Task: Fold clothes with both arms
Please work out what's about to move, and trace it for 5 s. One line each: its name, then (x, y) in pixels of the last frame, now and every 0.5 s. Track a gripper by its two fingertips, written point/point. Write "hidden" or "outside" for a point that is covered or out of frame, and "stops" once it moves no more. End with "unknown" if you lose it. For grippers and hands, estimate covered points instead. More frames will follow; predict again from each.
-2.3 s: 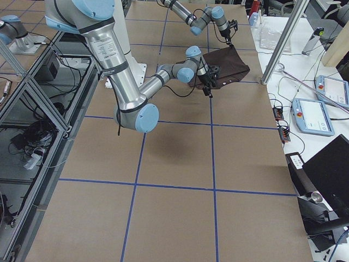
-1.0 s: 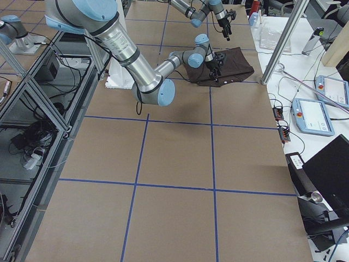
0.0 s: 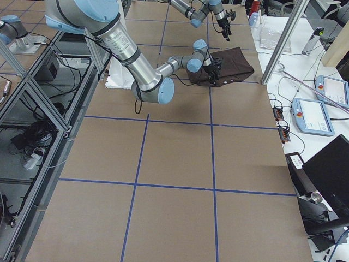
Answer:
dark brown shirt: (221, 67) (221, 67) (221, 67) (221, 68) (220, 70) (202, 82) (198, 85) stops
robot's right gripper: (216, 81)/(215, 86) (215, 82)/(213, 86) (214, 83)/(213, 86) (214, 83)/(214, 83) (201, 86)/(201, 86) (182, 95)/(182, 95) (180, 97)/(179, 98) (175, 83)/(175, 91) (164, 83)/(165, 90) (160, 87)/(162, 90) (160, 88)/(160, 89)

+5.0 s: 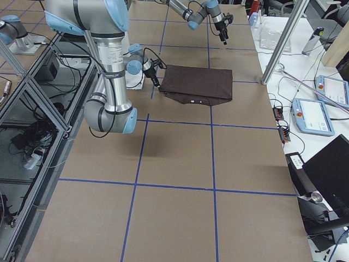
robot's left gripper: (227, 40)/(225, 45) (227, 40)/(225, 45) (227, 40)/(225, 45) (227, 40)/(225, 46) (226, 41)/(224, 46) (226, 41)/(224, 46) (226, 41)/(224, 47) (225, 42)/(223, 48) (225, 42)/(223, 47) (211, 48)/(210, 51) (183, 55)/(184, 56)
robot's right gripper: (160, 89)/(160, 89) (161, 91)/(161, 91) (157, 95)/(157, 95) (157, 89)/(155, 95) (161, 90)/(161, 97) (161, 93)/(161, 100) (163, 95)/(163, 102) (166, 100)/(167, 107) (173, 100)/(173, 108) (176, 92)/(175, 104) (178, 90)/(174, 102)

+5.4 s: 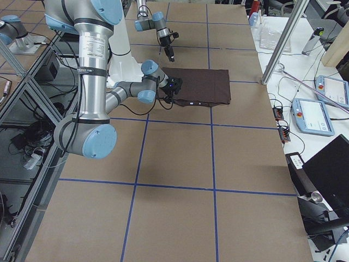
robot's left gripper: (171, 61)/(173, 61) (164, 66)/(166, 67) (163, 68)/(165, 69) stops
robot's right gripper: (180, 90)/(174, 102) (180, 90)/(174, 102) (180, 90)/(174, 103) (180, 90)/(174, 103) (180, 90)/(174, 103) (179, 90)/(173, 102) (176, 86)/(171, 93) (172, 88)/(166, 95) (170, 91)/(165, 98) (169, 93)/(164, 99) (169, 94)/(164, 100)

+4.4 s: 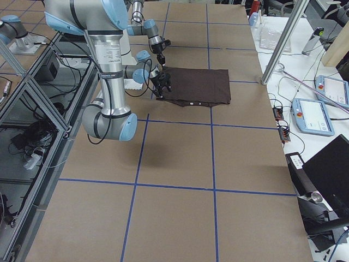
dark brown shirt: (195, 86) (195, 86) (195, 86) (195, 86) (189, 82) (182, 77) (176, 72) (178, 74) (181, 75) (183, 76) (184, 77)
robot's left gripper: (164, 70)/(164, 70) (164, 70)/(164, 70) (164, 70)/(164, 70) (164, 70)/(164, 70) (164, 68)/(164, 68) (161, 50)/(161, 50) (156, 38)/(156, 38) (164, 44)/(165, 44) (179, 47)/(179, 47) (188, 53)/(188, 53) (191, 56)/(191, 56)
robot's right gripper: (170, 92)/(164, 99) (169, 94)/(164, 100) (169, 94)/(164, 100) (168, 96)/(167, 97) (168, 94)/(168, 95) (164, 78)/(164, 79) (154, 69)/(153, 69) (162, 74)/(162, 74) (175, 75)/(175, 75) (183, 79)/(183, 79) (188, 84)/(188, 84)

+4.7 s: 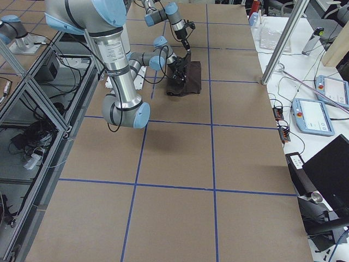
robot's left gripper: (189, 54)/(189, 54) (192, 58)/(192, 58) (193, 59)/(193, 59) (195, 59)/(195, 59) (197, 56)/(198, 58) (200, 50)/(201, 55) (198, 51)/(200, 56) (188, 58)/(188, 64) (181, 62)/(180, 69) (185, 63)/(184, 70) (190, 62)/(189, 69)
robot's right gripper: (186, 81)/(185, 82) (189, 84)/(189, 85) (190, 85)/(190, 85) (191, 85)/(190, 86) (193, 78)/(188, 86) (187, 71)/(183, 81) (186, 73)/(187, 81) (195, 71)/(195, 80) (197, 71)/(197, 81) stops

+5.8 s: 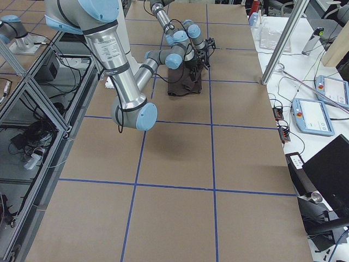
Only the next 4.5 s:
dark brown shirt: (185, 78) (185, 78) (185, 78) (185, 78) (185, 78) (185, 78) (187, 80) (190, 81) stops
robot's left gripper: (210, 57)/(211, 65) (218, 45)/(217, 52) (218, 42)/(216, 48) stops
robot's right gripper: (197, 72)/(196, 82) (193, 70)/(192, 80) (191, 71)/(190, 79) (191, 74)/(190, 80) (188, 77)/(188, 82) (189, 81)/(190, 83) (200, 83)/(200, 83) (207, 83)/(208, 85) (207, 75)/(208, 82) (195, 77)/(197, 84)

